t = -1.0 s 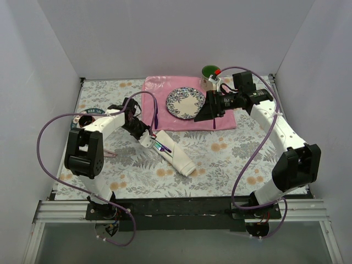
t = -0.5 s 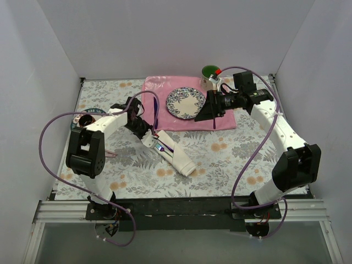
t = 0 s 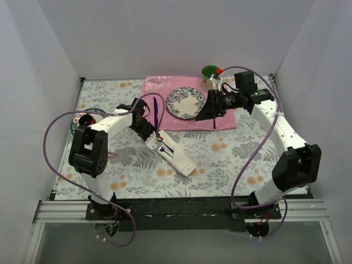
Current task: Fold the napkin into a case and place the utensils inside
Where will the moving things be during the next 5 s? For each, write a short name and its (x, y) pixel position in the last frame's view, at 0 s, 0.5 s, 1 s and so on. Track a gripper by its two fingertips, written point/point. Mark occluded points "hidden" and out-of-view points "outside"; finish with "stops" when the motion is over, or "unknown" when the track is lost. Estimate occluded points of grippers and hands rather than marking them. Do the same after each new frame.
purple spoon: (163, 144) (165, 145) (167, 147) (169, 148) (170, 150) stops
robot's left gripper: (158, 137)/(157, 138) (162, 140)/(161, 141) (164, 142)/(163, 143) (167, 145)/(166, 146) (170, 147)/(169, 148) (172, 148)/(171, 149) (173, 148)/(170, 151) (173, 145)/(169, 148) (177, 105)/(166, 125) (145, 89)/(160, 104) (125, 132)/(142, 131)
robot's right gripper: (195, 118)/(201, 117) (195, 119)/(201, 117) (196, 118)/(202, 117) (197, 120)/(203, 119) (197, 119)/(203, 118) (197, 119)/(203, 118) (198, 119)/(203, 118) (198, 119)/(204, 118) (203, 114)/(209, 112) (222, 122)/(234, 115) (233, 144)/(248, 138)

